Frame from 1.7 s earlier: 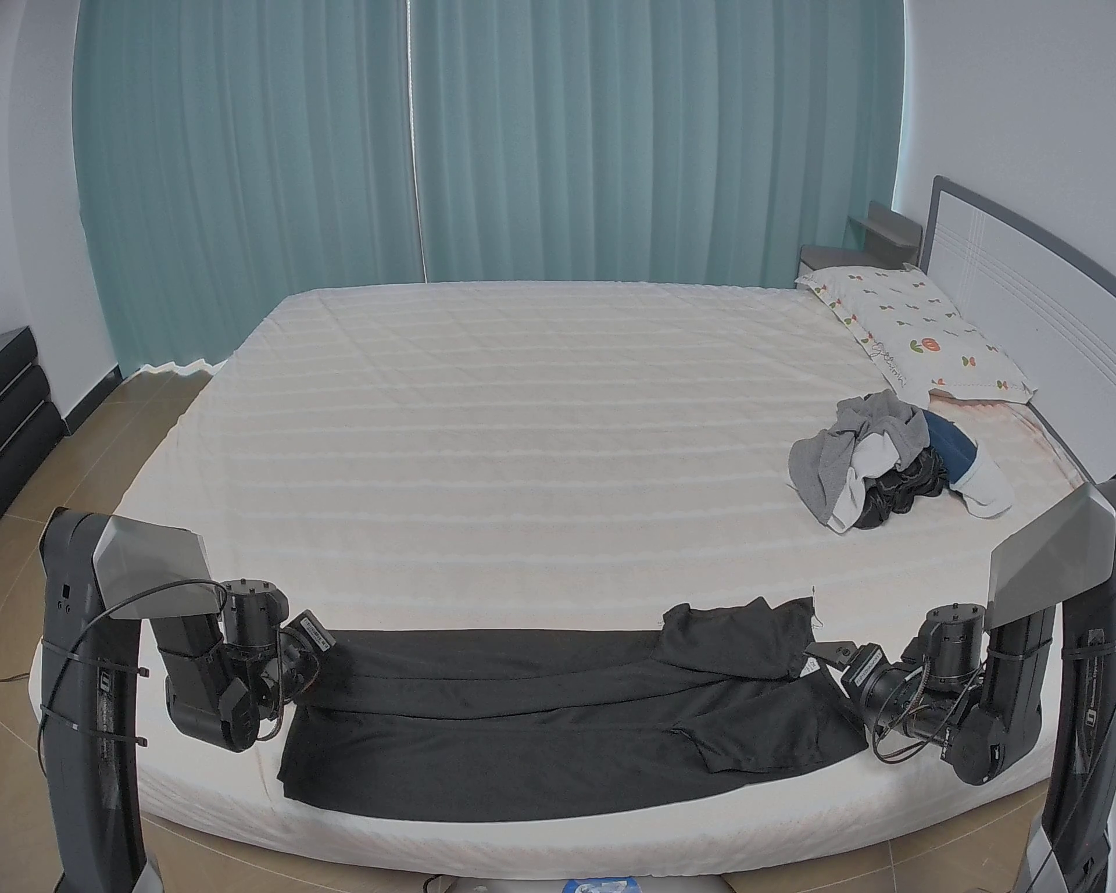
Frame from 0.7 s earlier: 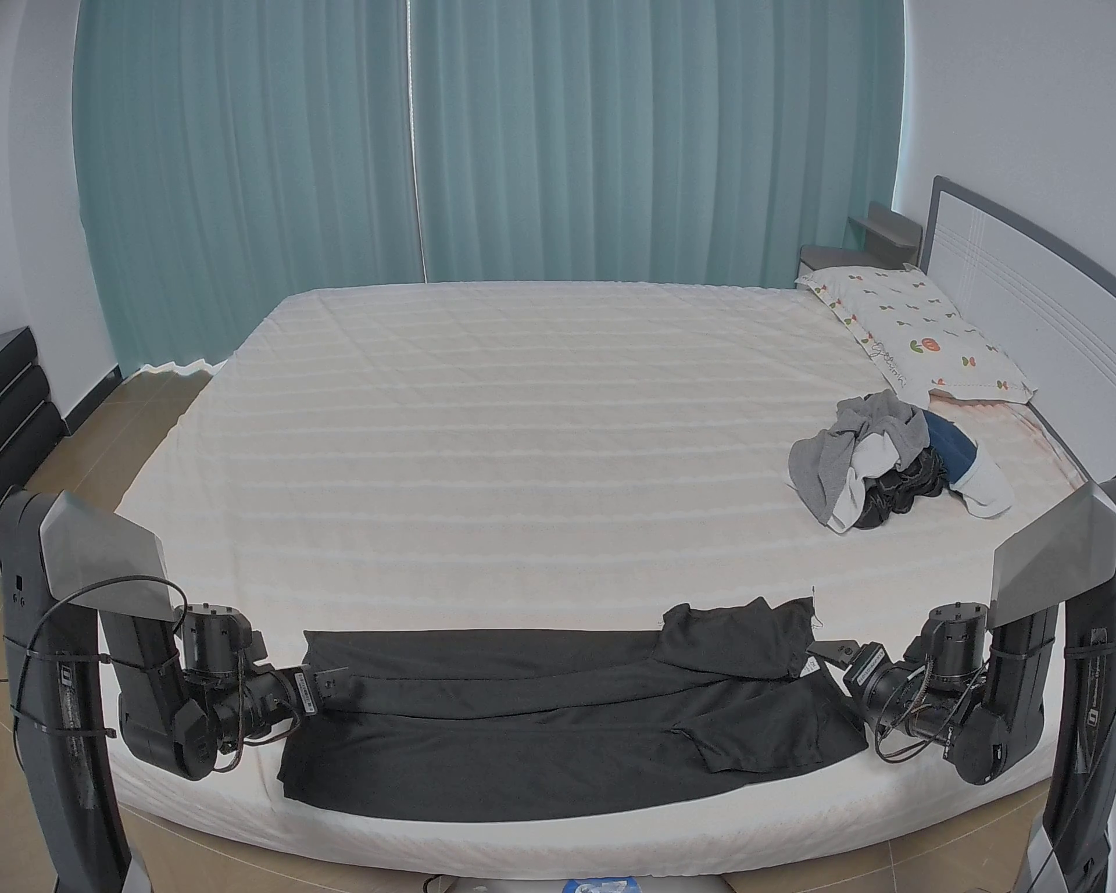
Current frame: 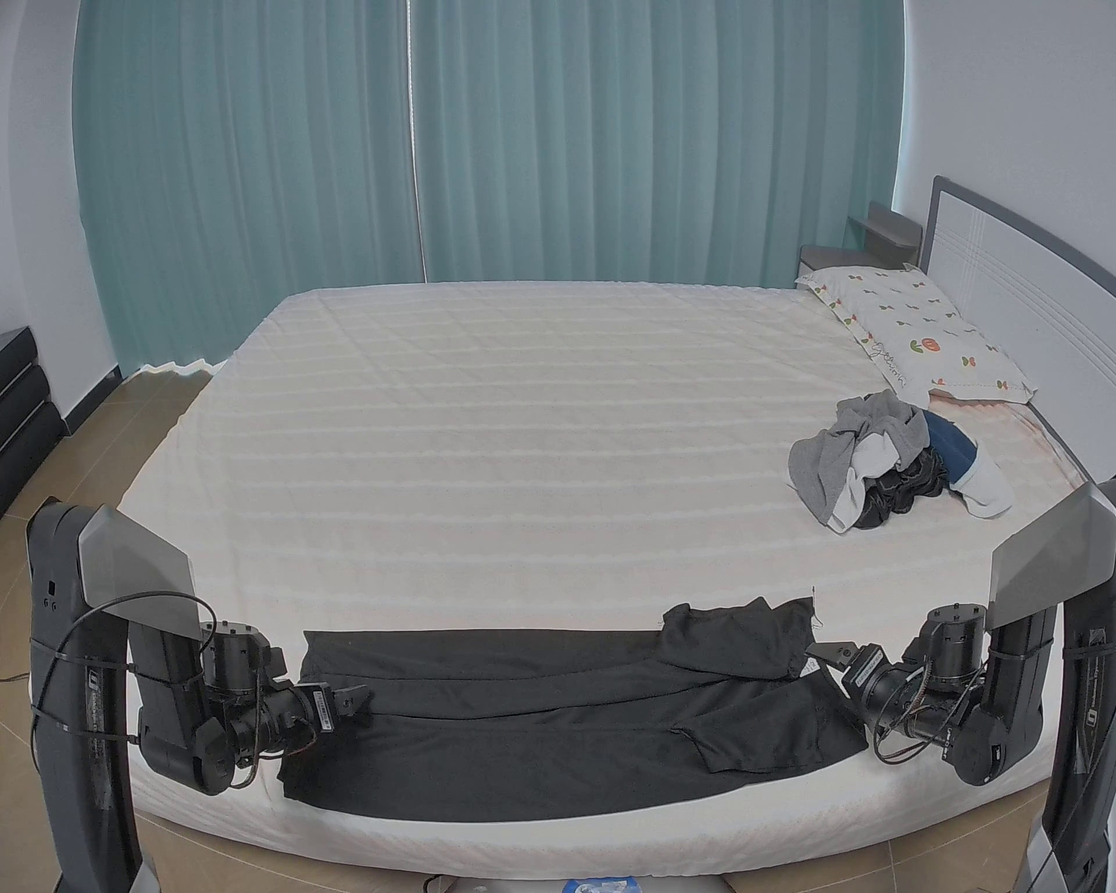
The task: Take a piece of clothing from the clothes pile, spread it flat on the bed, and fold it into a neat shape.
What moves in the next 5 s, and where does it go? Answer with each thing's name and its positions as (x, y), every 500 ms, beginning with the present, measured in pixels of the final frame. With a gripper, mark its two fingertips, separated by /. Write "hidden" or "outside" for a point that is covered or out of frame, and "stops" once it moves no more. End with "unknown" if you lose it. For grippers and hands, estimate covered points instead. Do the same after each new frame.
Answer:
black T-shirt: (565, 717) (565, 716) (565, 714) (565, 713) (566, 700) (563, 688) (543, 685) (523, 680) (481, 675) (453, 682) (461, 682)
robot's left gripper: (298, 691)/(363, 687) (315, 701)/(355, 700) (329, 699)/(334, 699) (327, 694)/(332, 693) (328, 680)/(333, 678) (340, 658)/(346, 656) (373, 654)/(379, 653) (448, 627)/(455, 626) (528, 614)/(535, 613) (496, 632)/(567, 615) (443, 662)/(524, 636)

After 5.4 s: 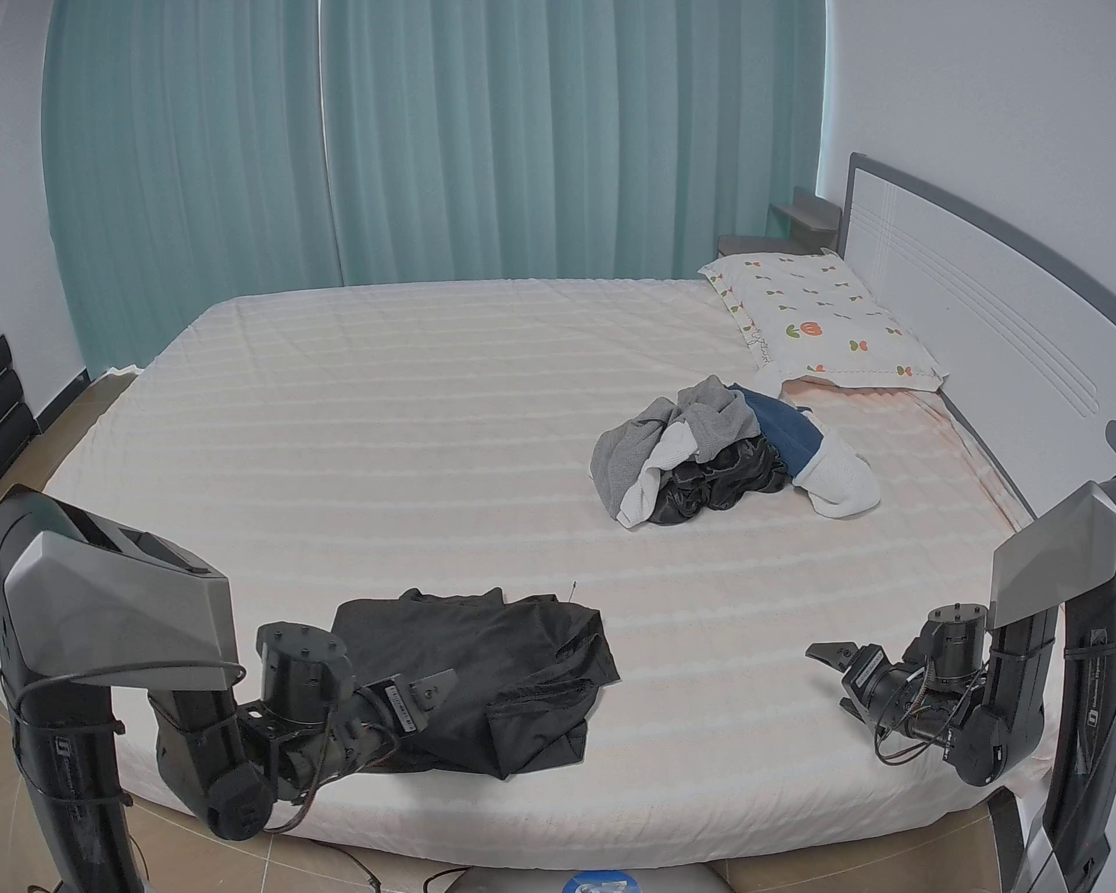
black T-shirt: (462, 682) (464, 680) (538, 683) (613, 685) (643, 692) (647, 694) (646, 694) (647, 692) (652, 692) (652, 692) (657, 724)
robot's left gripper: (380, 697)/(452, 673) (344, 704)/(407, 675) (335, 696)/(394, 664) (341, 692)/(399, 658) (355, 700)/(412, 666) stops
robot's right gripper: (813, 645)/(845, 695) (810, 649)/(842, 699) (802, 652)/(839, 699) (769, 654)/(819, 688) (727, 663)/(795, 678) (700, 677)/(774, 681) (742, 699)/(747, 699) (804, 708)/(808, 707) (820, 724)/(842, 721) (832, 681)/(890, 686) (783, 626)/(830, 655)

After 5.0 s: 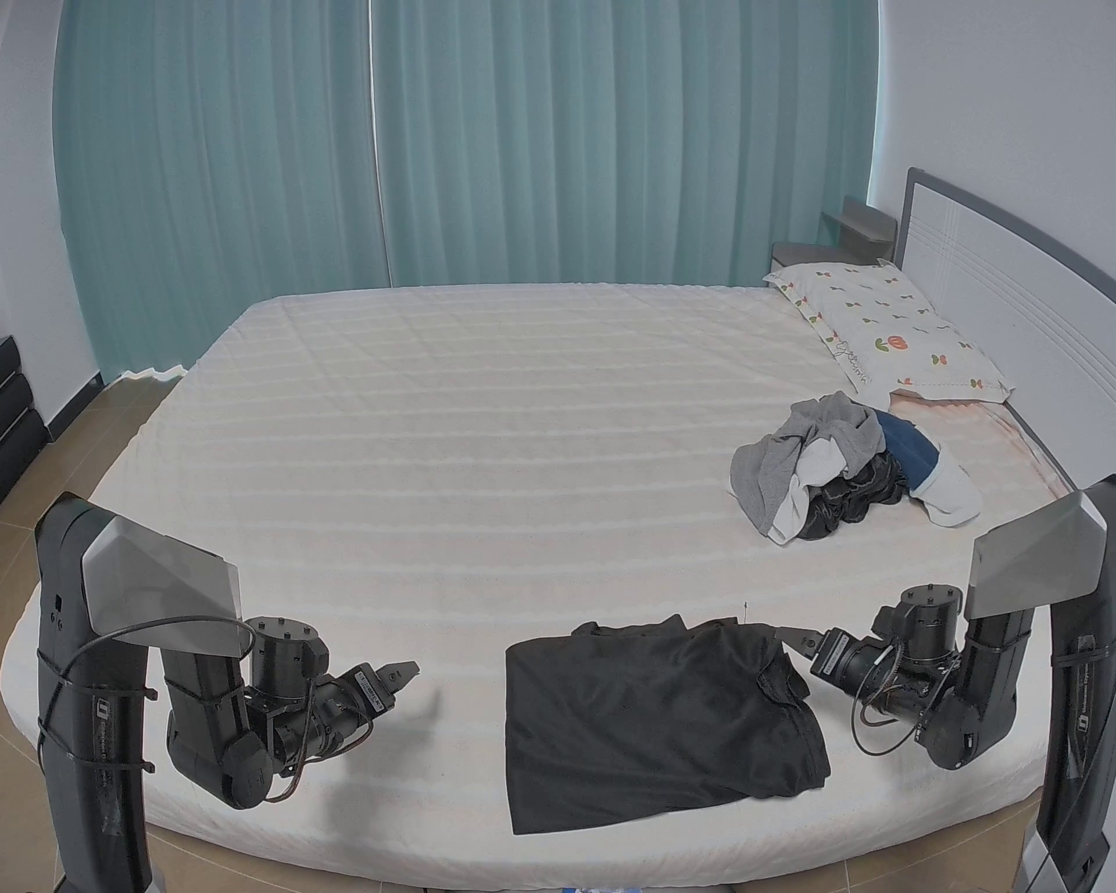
black T-shirt: (657, 724) (657, 724) (657, 724) (657, 723) (657, 721) (656, 710) (653, 686) (649, 661) (650, 655) stops
robot's right gripper: (783, 626)/(830, 655) (758, 623)/(801, 655) (749, 627)/(777, 649) (781, 623)/(783, 625) (794, 622)/(796, 624) (793, 622)/(804, 634) (781, 649)/(823, 677) (776, 669)/(820, 691) (788, 681)/(797, 685) (811, 689)/(814, 690) (821, 697)/(824, 698)

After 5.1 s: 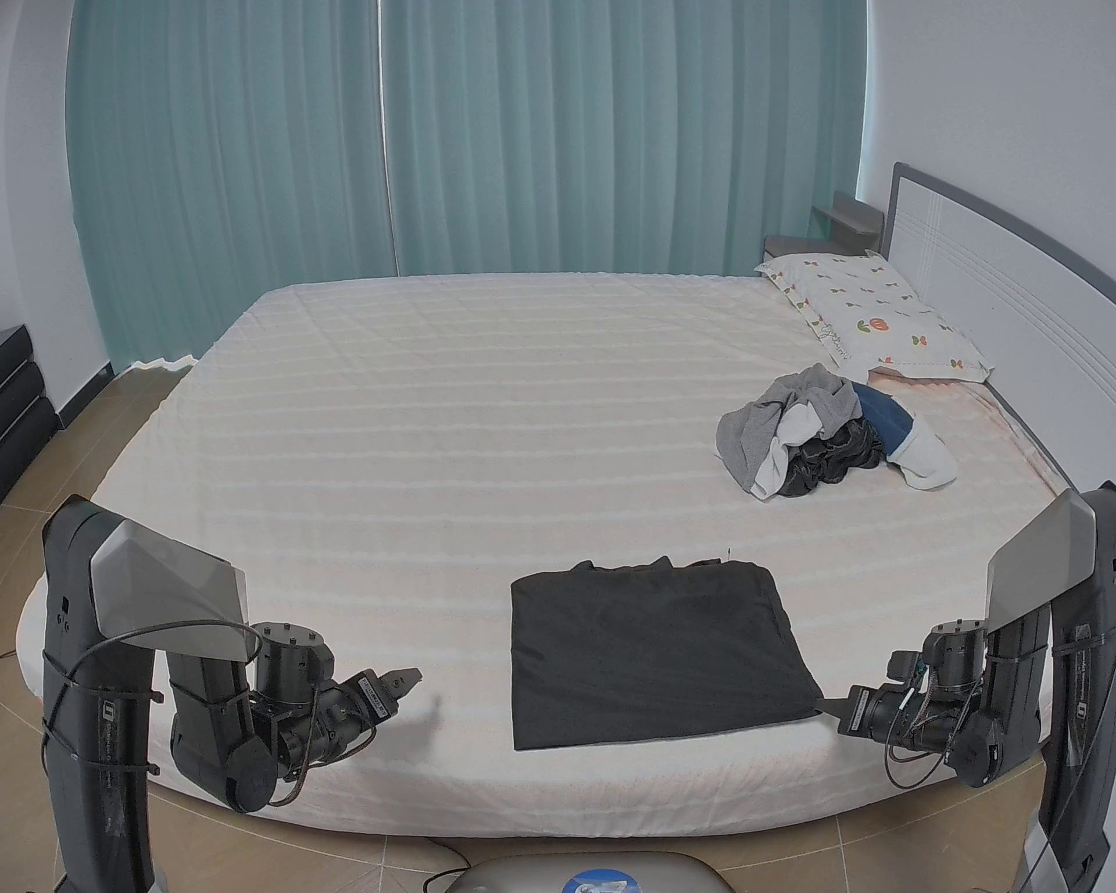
black T-shirt: (654, 652) (655, 665) (656, 678) (657, 691) (657, 691) (657, 691) (657, 691) (657, 691) (657, 691) (657, 685) (654, 658)
robot's right gripper: (821, 698)/(824, 698) (796, 670)/(840, 689) (780, 606)/(814, 640) (760, 587)/(792, 624) (761, 579)/(793, 617) (773, 600)/(775, 602) (790, 585)/(792, 587) (793, 592)/(795, 594) (779, 576)/(812, 614) (806, 562)/(833, 609) (801, 567)/(828, 613)

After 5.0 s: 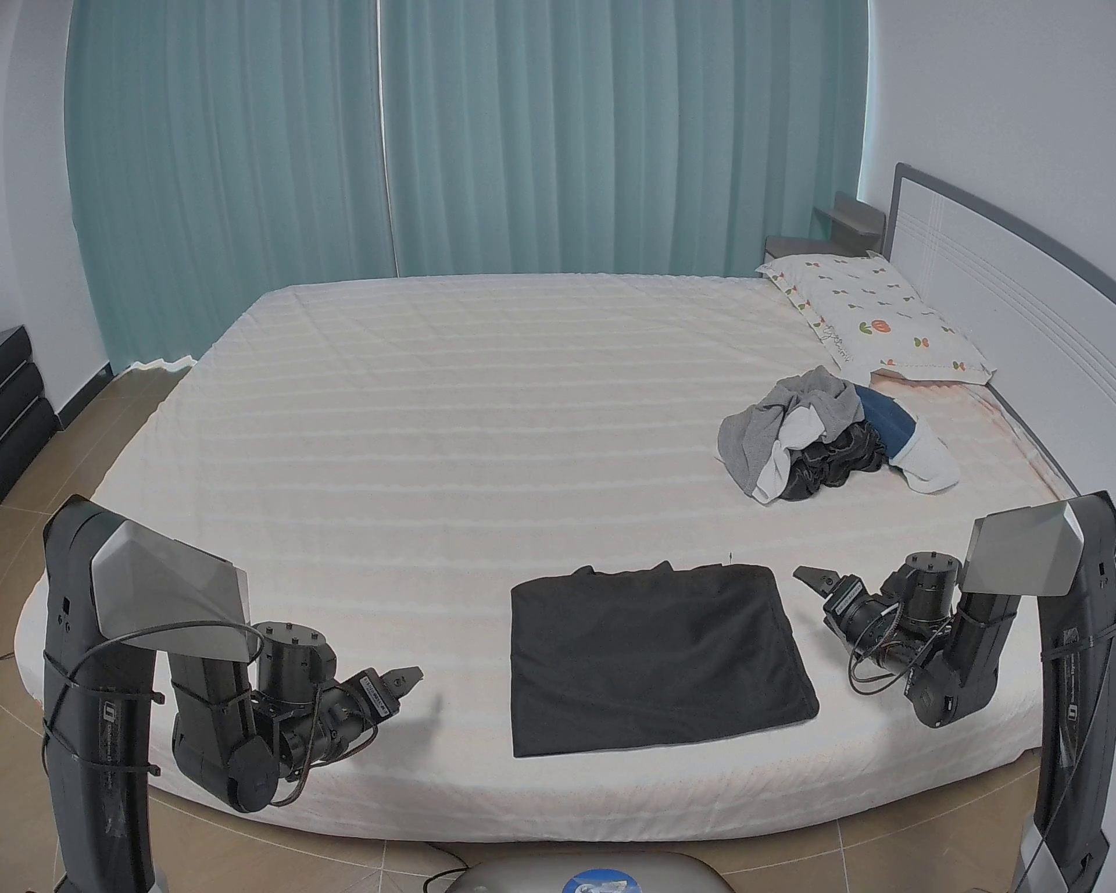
black T-shirt: (654, 658) (651, 653) (603, 652) (577, 661) (577, 661) (577, 661) (577, 661) (575, 661) (575, 661) (575, 661) (567, 666)
robot's left gripper: (359, 704)/(417, 671) (360, 702)/(418, 669) (360, 701)/(419, 667) (363, 693)/(421, 660) (394, 657)/(454, 623) (418, 661)/(483, 637) (428, 662)/(487, 640) (444, 648)/(448, 646) (443, 648)/(447, 646) (433, 644)/(437, 643) (422, 644)/(426, 642)
robot's right gripper: (801, 567)/(828, 613) (797, 570)/(825, 616) (795, 571)/(824, 617) (794, 573)/(822, 619) (789, 580)/(818, 625) stops

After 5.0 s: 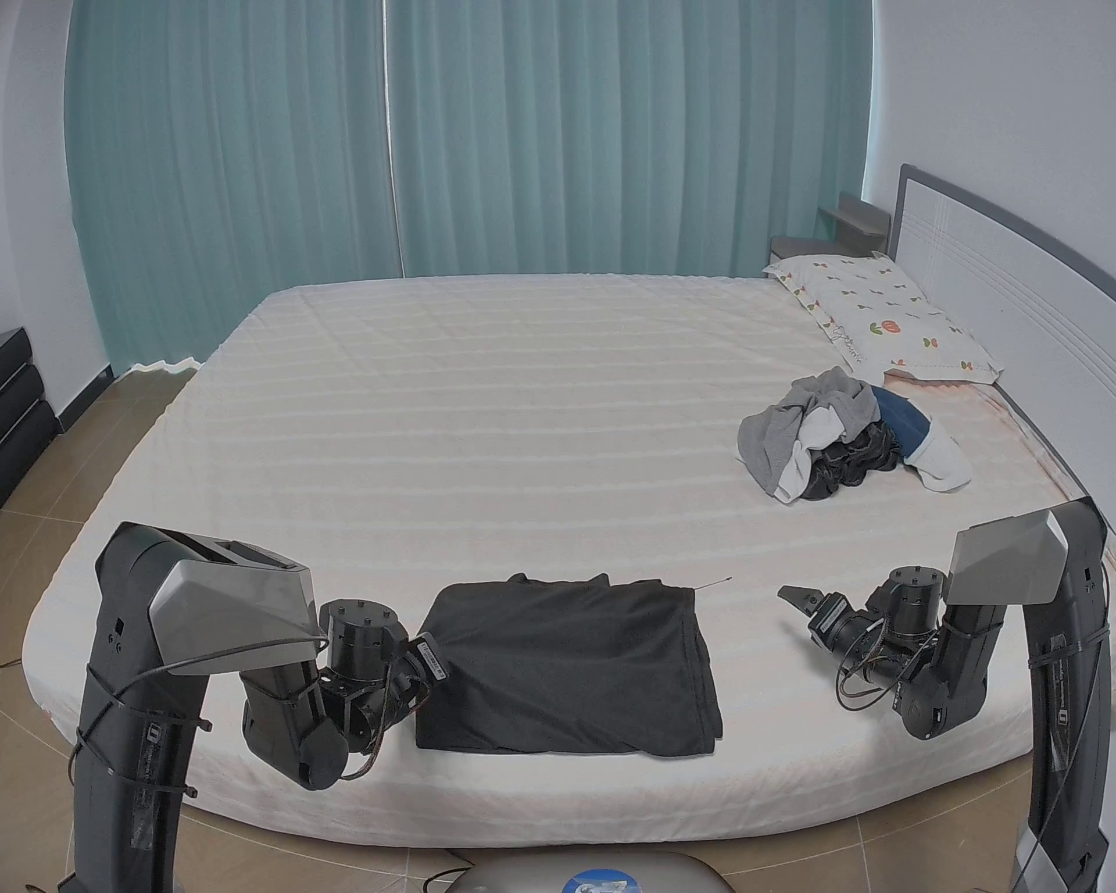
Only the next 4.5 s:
robot's left gripper: (422, 644)/(426, 642) (410, 641)/(414, 639) (407, 645)/(411, 643) (396, 659)/(424, 646) (366, 648)/(425, 609) (307, 562)/(375, 525) (174, 496)/(250, 467) (33, 553)/(99, 549) outside/(61, 701) (31, 715)/(100, 748)
robot's right gripper: (785, 586)/(816, 630) (785, 586)/(816, 630) (785, 586)/(816, 630) (785, 586)/(816, 630) (789, 578)/(824, 619) (831, 512)/(877, 549) (935, 460)/(984, 492) (1069, 590)/(1108, 584) (1061, 732)/outside (1043, 756)/(1104, 714)

